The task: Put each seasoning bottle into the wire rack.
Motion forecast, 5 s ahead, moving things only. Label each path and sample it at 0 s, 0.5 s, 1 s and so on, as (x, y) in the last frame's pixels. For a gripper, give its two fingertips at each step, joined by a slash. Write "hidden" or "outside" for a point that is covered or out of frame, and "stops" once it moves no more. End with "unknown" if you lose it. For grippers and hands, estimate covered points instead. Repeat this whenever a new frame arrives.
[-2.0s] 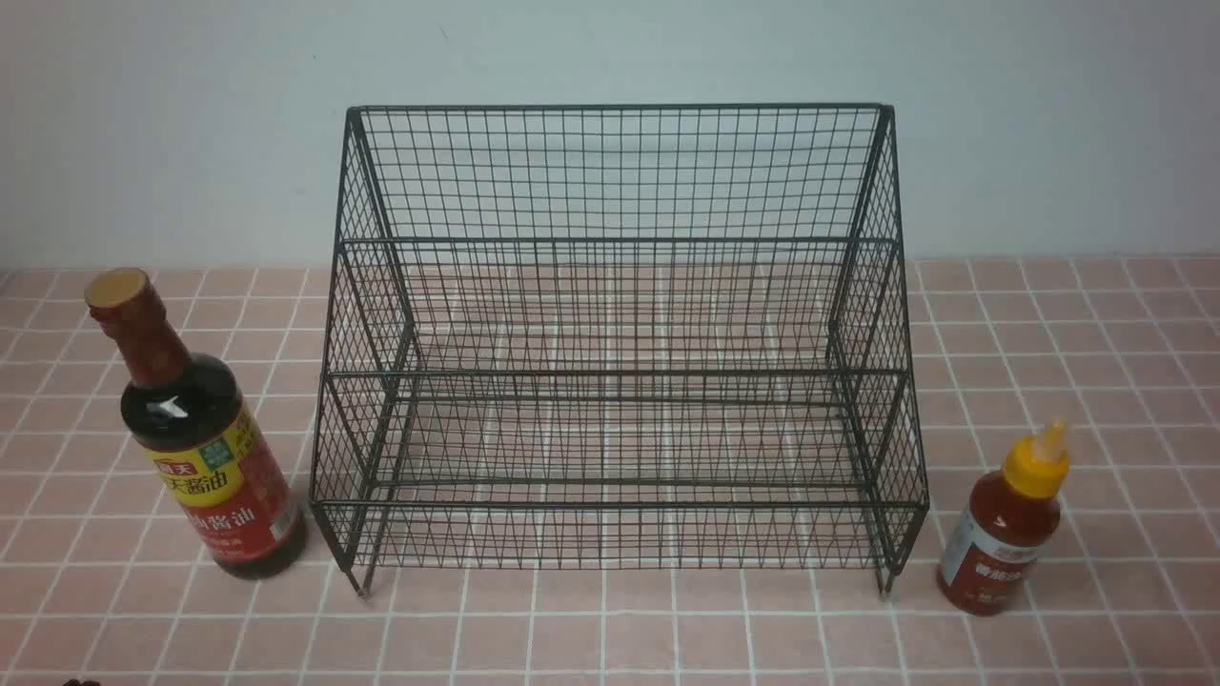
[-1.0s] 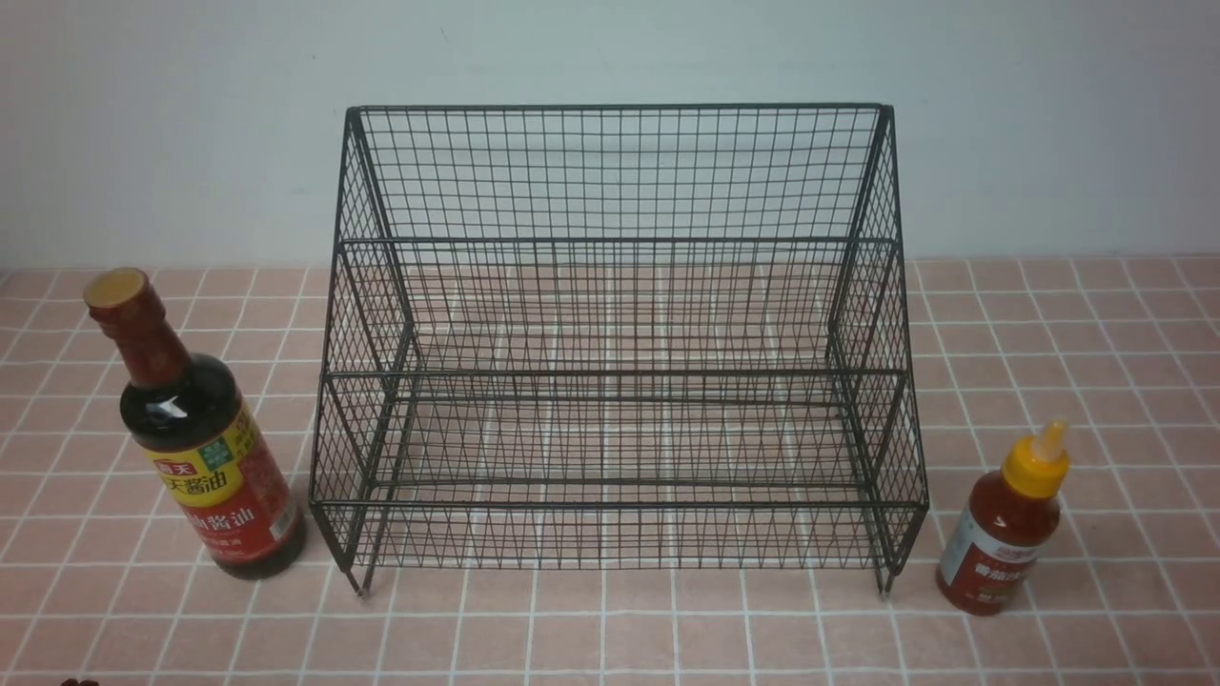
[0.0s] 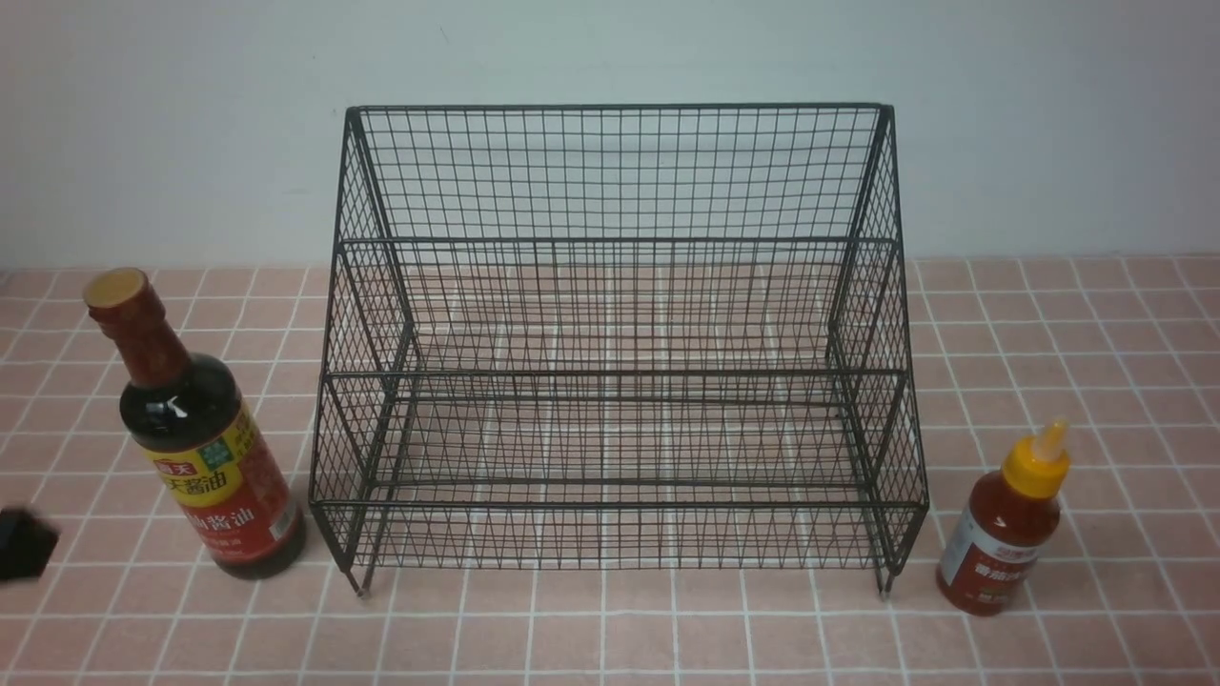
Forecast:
dark soy sauce bottle: (202, 436) (202, 436) (202, 436) (184, 400) (91, 221) (233, 107) (395, 175) (419, 256) (450, 304) (467, 316) (477, 318)
robot's left gripper: outside (26, 320)/(131, 314) (96, 321)/(202, 316) (140, 318)/(185, 313) outside outside outside (385, 126)/(427, 127) (455, 193)/(495, 197) (422, 184)/(495, 191) (205, 54)/(255, 57)

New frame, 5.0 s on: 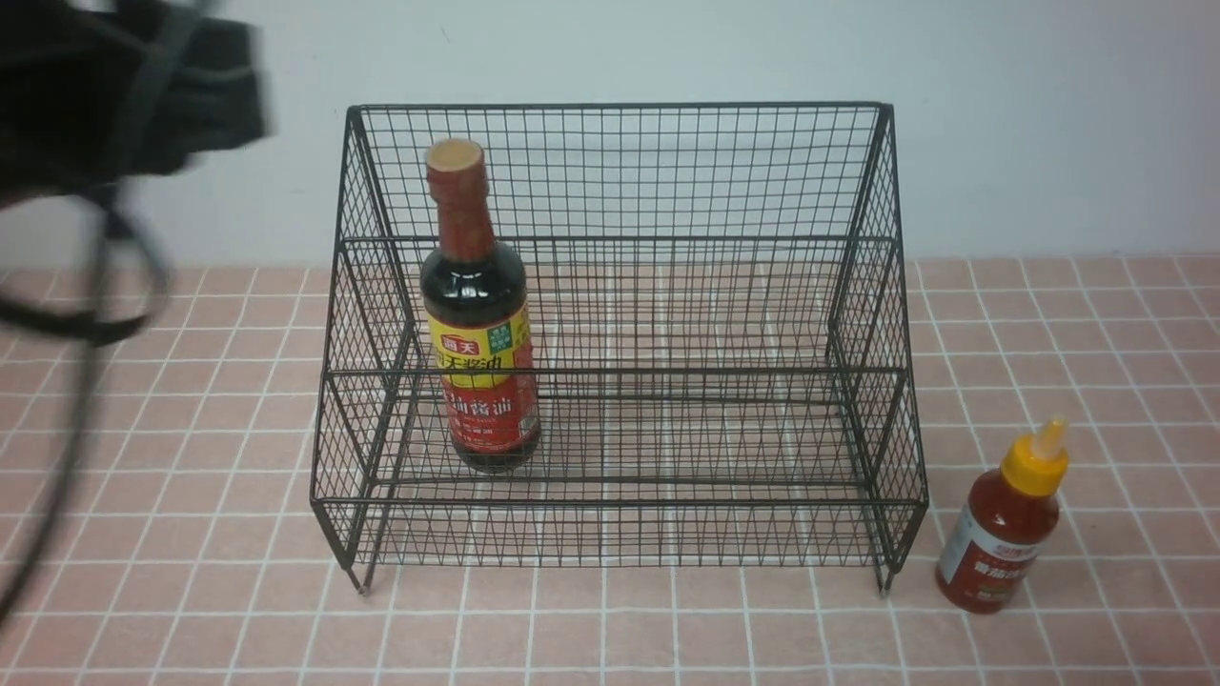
robot's left gripper: (205, 54)/(255, 57) outside outside (93, 670)/(93, 670) outside stops
robot's right gripper: outside outside outside outside outside outside outside outside outside (1116, 377)/(1168, 378) (1014, 443)/(1071, 439)

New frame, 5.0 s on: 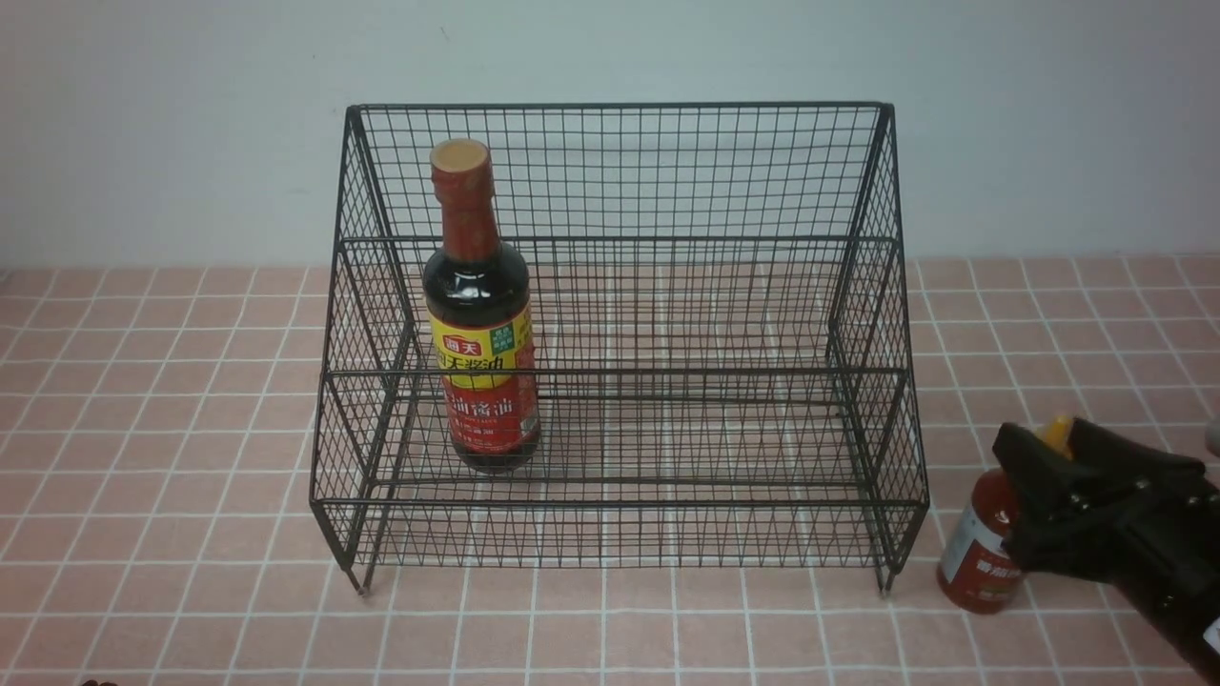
red sauce bottle with yellow cap: (1003, 528) (1020, 419) (927, 365) (836, 377) (799, 411) (797, 430) (795, 448) stops
robot's right gripper: (1014, 443)/(1071, 439) (1049, 340)/(1098, 333) (1028, 153)/(1079, 138) (807, 291)/(846, 270) (786, 357)/(823, 338) (778, 360)/(820, 337) (899, 292)/(952, 267) outside outside outside outside

